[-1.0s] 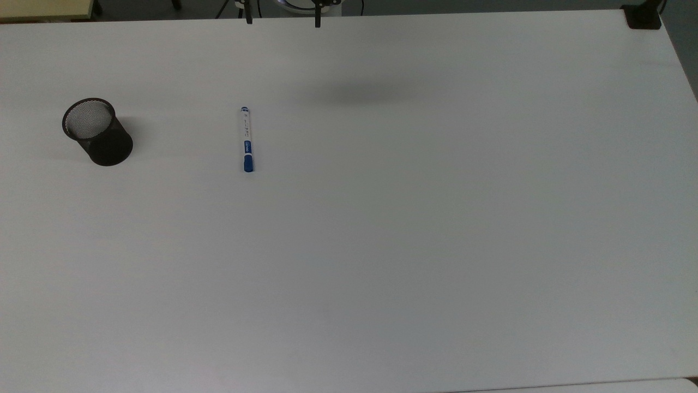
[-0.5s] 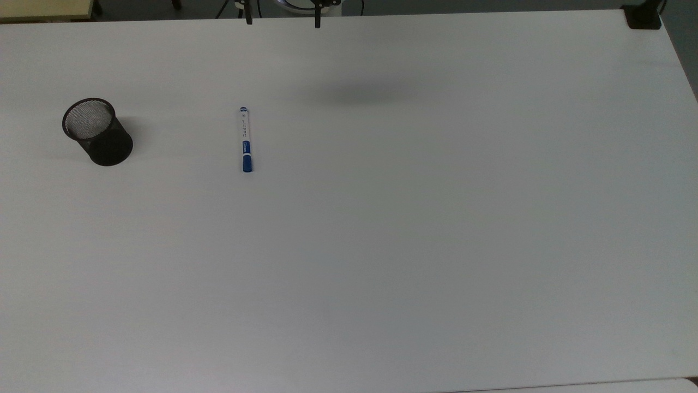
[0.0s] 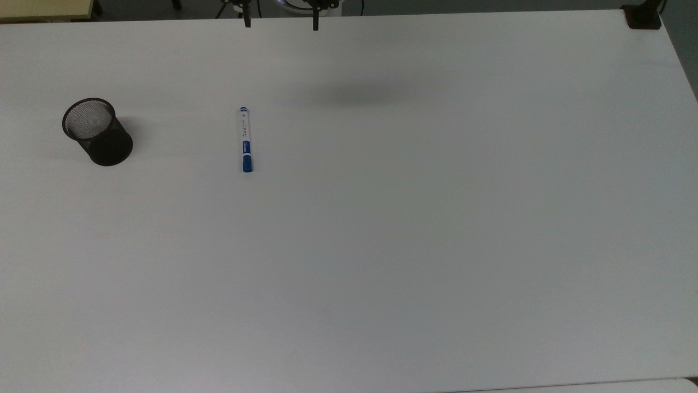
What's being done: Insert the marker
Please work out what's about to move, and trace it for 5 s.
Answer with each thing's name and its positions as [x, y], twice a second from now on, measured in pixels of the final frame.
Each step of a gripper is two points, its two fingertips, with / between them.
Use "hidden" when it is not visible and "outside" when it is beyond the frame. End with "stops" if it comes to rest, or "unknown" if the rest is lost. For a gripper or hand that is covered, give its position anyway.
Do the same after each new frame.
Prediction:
blue and white marker: [246, 140] [246, 140] [246, 140] [246, 140] [247, 140] [247, 140] [221, 137] [147, 127] [79, 123] [69, 129] [84, 131]
gripper: [251, 22]/[312, 25] [233, 60]/[289, 60] [234, 117]/[285, 116] [231, 146]/[270, 146] [234, 156]/[256, 156] [241, 154]/[253, 153] [233, 158]/[241, 158] [141, 140]/[151, 143] [43, 119]/[52, 123] [58, 133]/[67, 136] [49, 121]/[87, 136]

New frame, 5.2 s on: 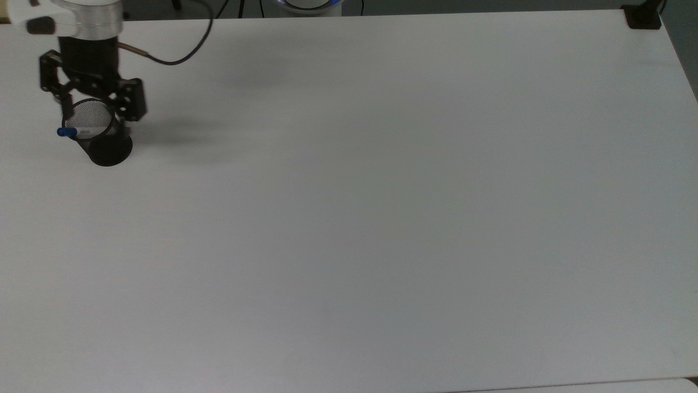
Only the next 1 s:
gripper: [70, 118]/[121, 135] [197, 114]/[255, 120] [259, 58]/[319, 63]

